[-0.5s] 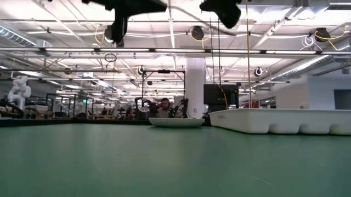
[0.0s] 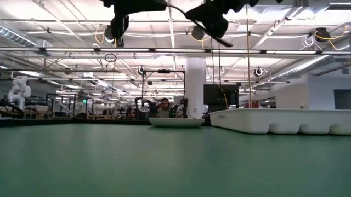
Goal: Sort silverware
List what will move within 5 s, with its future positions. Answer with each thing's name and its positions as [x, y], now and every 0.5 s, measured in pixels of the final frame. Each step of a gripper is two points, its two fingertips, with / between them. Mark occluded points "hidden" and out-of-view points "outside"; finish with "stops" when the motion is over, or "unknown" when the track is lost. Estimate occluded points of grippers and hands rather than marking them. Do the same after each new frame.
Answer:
iridescent metal fork: [193, 21] [194, 22] [195, 23] [206, 26] [230, 34] [247, 75] hidden hidden hidden hidden hidden
robot's left gripper: [166, 4]/[166, 4] [163, 10]/[163, 10] [164, 5]/[164, 5] [162, 16]/[164, 8] [149, 24]/[152, 10] [136, 30]/[141, 22] [138, 32]/[142, 26] [139, 33]/[143, 27] [139, 32]/[143, 26] [143, 22]/[147, 13] outside
robot's right gripper: outside/[185, 14] outside/[185, 9] [178, 15]/[177, 24] [180, 16]/[180, 16] [220, 32]/[220, 32] [241, 75]/[241, 75] [249, 103]/[249, 103] [255, 117]/[255, 117] [251, 111]/[257, 115] [244, 77]/[249, 82] [237, 17]/[239, 25]

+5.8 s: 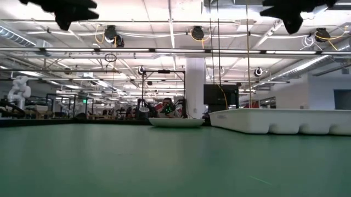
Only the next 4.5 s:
robot's left gripper: [100, 13]/[97, 3] [92, 50]/[90, 41] [89, 69]/[86, 61] [89, 69]/[86, 63] [89, 72]/[85, 67] stops
robot's right gripper: [261, 3]/[260, 11] [267, 30]/[265, 38] [287, 35]/[280, 44] [292, 53]/[283, 57] [292, 55]/[282, 60] stops

